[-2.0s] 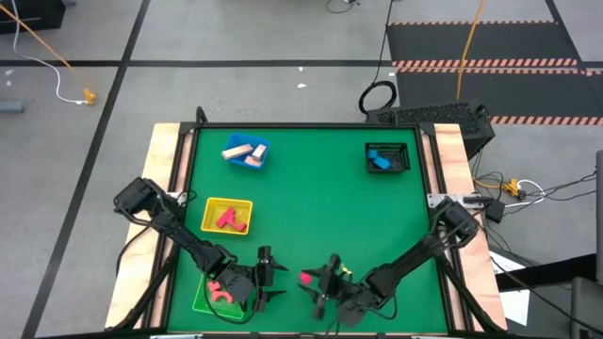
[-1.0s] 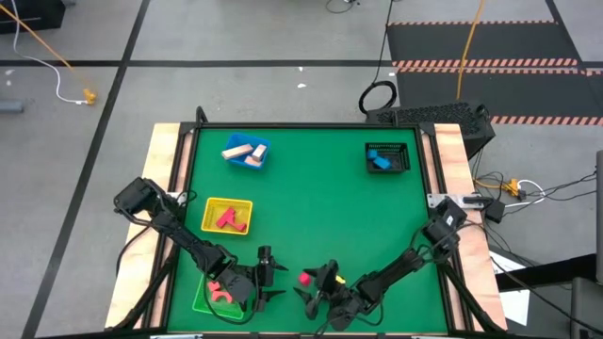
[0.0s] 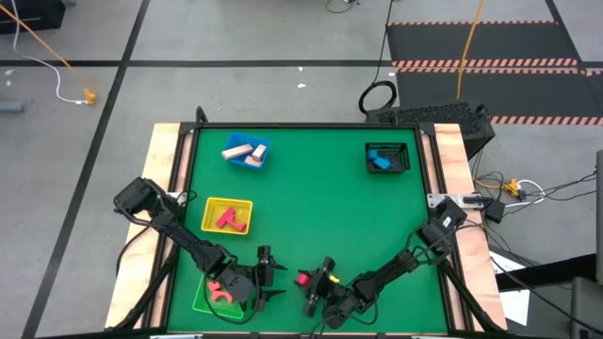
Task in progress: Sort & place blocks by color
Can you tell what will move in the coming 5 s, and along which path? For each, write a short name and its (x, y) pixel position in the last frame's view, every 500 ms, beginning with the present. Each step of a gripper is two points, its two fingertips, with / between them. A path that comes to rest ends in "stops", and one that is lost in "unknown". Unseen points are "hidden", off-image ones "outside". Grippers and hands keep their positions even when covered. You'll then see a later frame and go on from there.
pink-red cylinder block: (302, 280) (312, 274) (310, 269) (311, 263) (310, 263) (302, 261) hidden hidden hidden hidden (251, 212)
robot's left gripper: (287, 270)/(285, 291) (295, 266)/(297, 285) (305, 263)/(305, 282) (303, 253)/(303, 274) (305, 244)/(305, 266) (309, 247)/(306, 269) (310, 249)/(307, 269) (312, 253)/(310, 261) (312, 251)/(311, 258) (313, 237)/(312, 243) (260, 211)/(261, 216)
robot's right gripper: (296, 281)/(299, 274) (305, 274)/(307, 266) (301, 266)/(302, 259) (302, 260)/(303, 253) (303, 261)/(303, 255) (296, 260)/(295, 254) (292, 257)/(290, 252) (292, 256)/(290, 251) (292, 254)/(293, 244) (313, 246)/(321, 234) (340, 233)/(347, 216)

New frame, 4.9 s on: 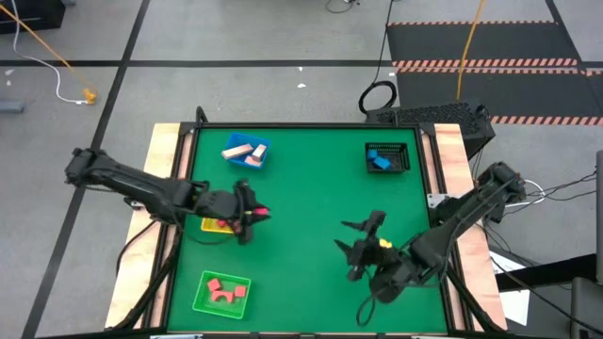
pink-red cylinder block: (261, 212) (236, 214) (230, 216) (226, 221) stops
robot's left gripper: (272, 211)/(273, 217) (234, 218)/(236, 223) (230, 215)/(235, 223) (236, 214)/(239, 222) (226, 196)/(228, 204) (218, 185)/(221, 193) (232, 200)/(234, 207) (240, 206)/(241, 214) stops
robot's right gripper: (334, 238)/(341, 221) (359, 219)/(366, 204) (361, 219)/(366, 204) (367, 212)/(373, 197) (370, 212)/(375, 198) stops

